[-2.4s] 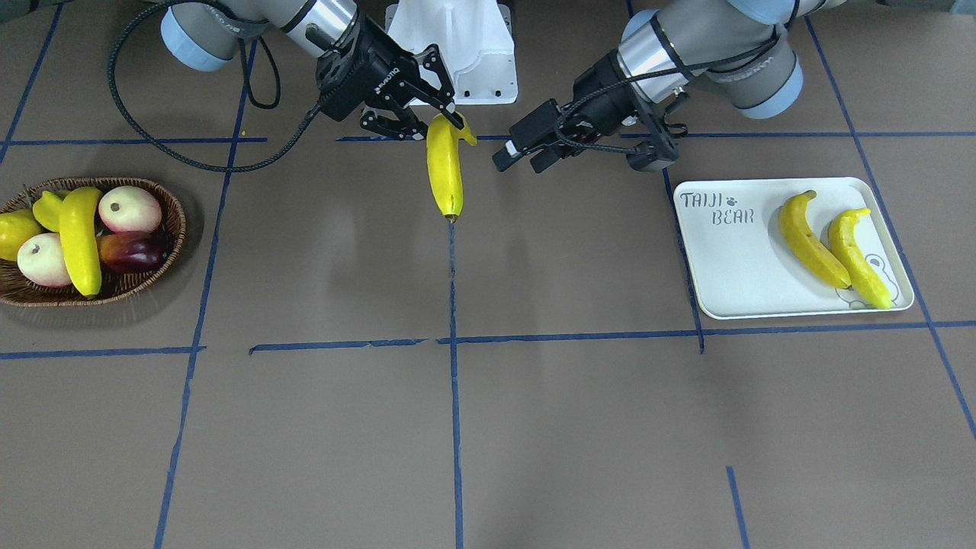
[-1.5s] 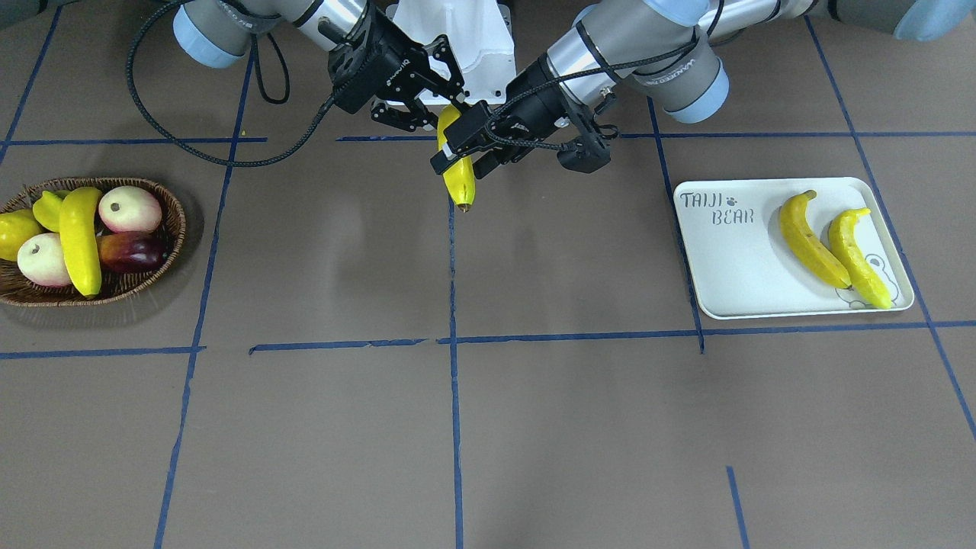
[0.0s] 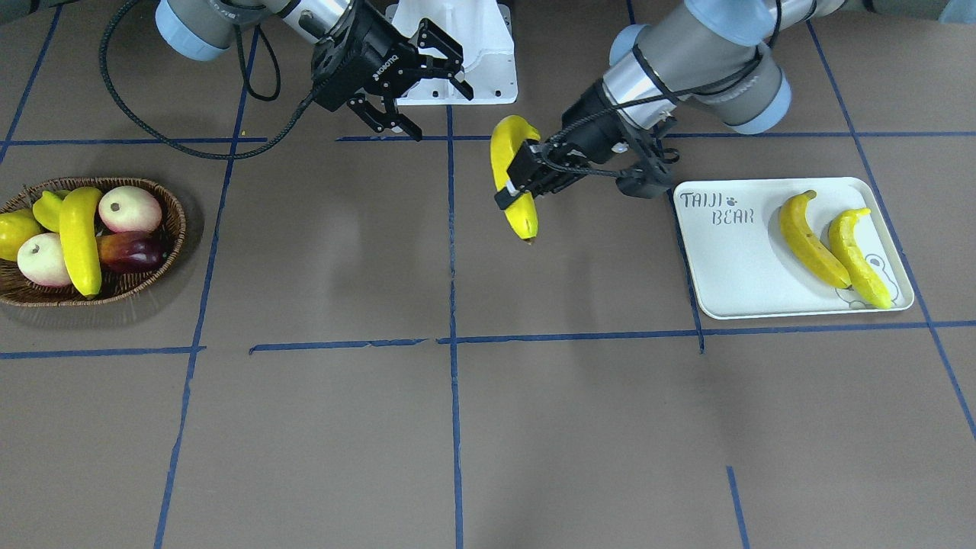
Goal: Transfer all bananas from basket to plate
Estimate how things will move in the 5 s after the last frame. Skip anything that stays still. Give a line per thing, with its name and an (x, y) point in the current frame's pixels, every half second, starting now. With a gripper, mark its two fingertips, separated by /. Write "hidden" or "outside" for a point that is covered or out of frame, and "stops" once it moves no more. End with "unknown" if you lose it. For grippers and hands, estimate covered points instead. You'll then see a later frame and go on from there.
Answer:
yellow banana: (512, 175) (644, 207) (761, 224) (789, 235) (787, 242) stops
yellow banana: (79, 239) (79, 239) (79, 239) (79, 239) (79, 239) (79, 239) (79, 239) (79, 239) (102, 247) (126, 254) (149, 261)
robot's left gripper: (515, 207)/(502, 206) (677, 257)/(664, 260) (785, 255)/(771, 260) (813, 248)/(778, 259) (799, 245)/(757, 256) (776, 252)/(733, 262) (771, 253)/(728, 262) (767, 253)/(724, 262) (766, 253)/(723, 262) (765, 252)/(722, 261) (746, 252)/(702, 260)
robot's right gripper: (469, 98)/(422, 135) (382, 149)/(327, 171) (283, 198)/(223, 214) (233, 220)/(170, 236) (146, 229)/(80, 245) (102, 225)/(37, 238) (101, 225)/(39, 237) (106, 215)/(49, 226) (95, 218)/(69, 223) (57, 202)/(30, 208) (140, 226)/(115, 235)

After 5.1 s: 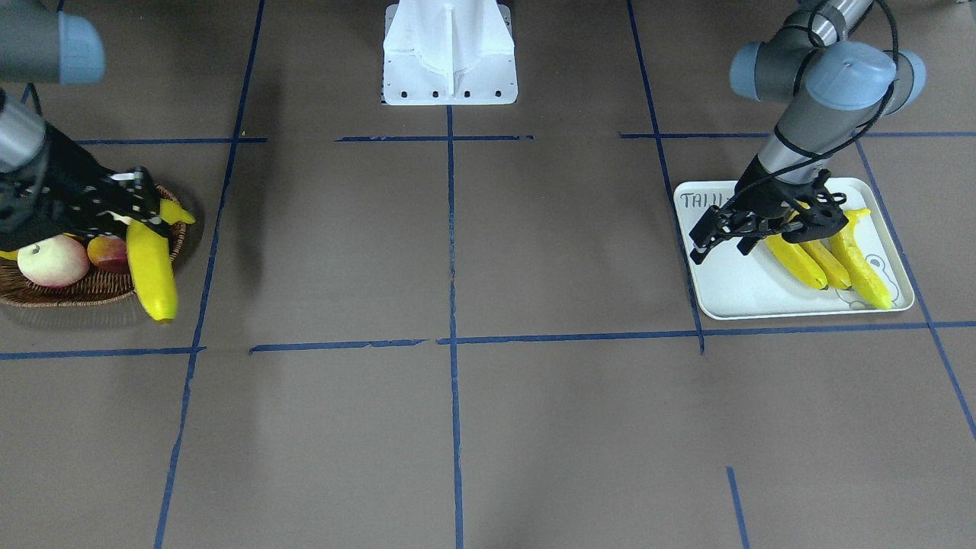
yellow banana: (152, 262) (357, 253) (409, 234) (439, 213) (460, 199) (463, 197) (465, 195) (498, 216) (579, 224) (678, 224) (735, 230)
robot's left gripper: (738, 252)/(695, 260) (660, 247)/(621, 254) (548, 208)/(514, 204) (495, 211)/(457, 208) (488, 217)/(450, 215) (477, 217)/(445, 216) (467, 220)/(451, 219) (489, 236)/(474, 236) (601, 262)/(584, 265) (719, 249)/(701, 253) (764, 244)/(730, 255)
robot's right gripper: (168, 231)/(144, 239) (375, 228)/(355, 238) (451, 196)/(434, 210) (464, 181)/(448, 195) (470, 170)/(454, 184) (471, 167)/(455, 182) (474, 163)/(450, 185) (475, 144)/(436, 181) (436, 111)/(392, 147) (320, 177)/(263, 199) (152, 257)/(81, 278)

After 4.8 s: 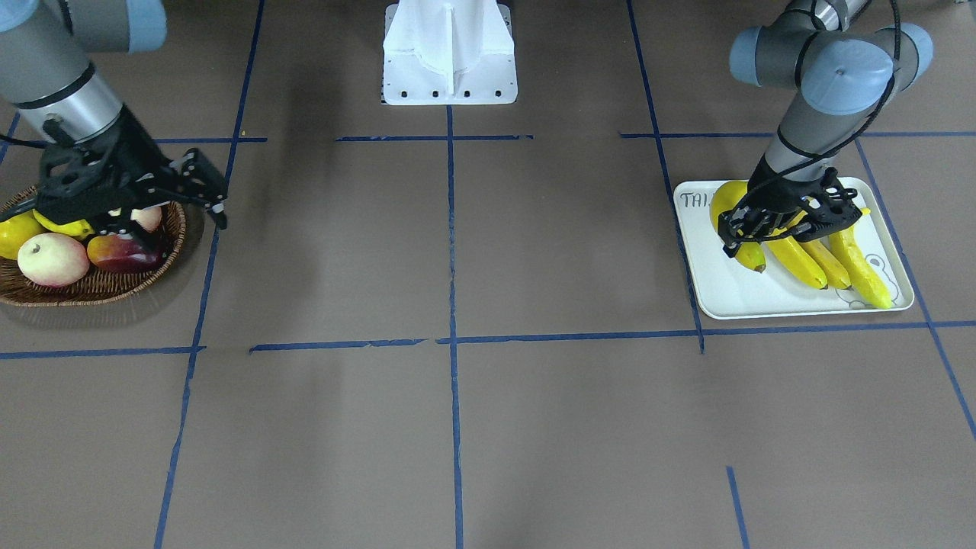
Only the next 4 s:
yellow banana: (735, 224) (736, 238) (736, 252) stops
robot's left gripper: (748, 247)/(727, 254) (779, 240)/(733, 255) (837, 239)/(784, 249) outside/(928, 208) outside outside stops
robot's right gripper: (224, 225)/(158, 246) (48, 290)/outside outside outside outside outside outside outside outside

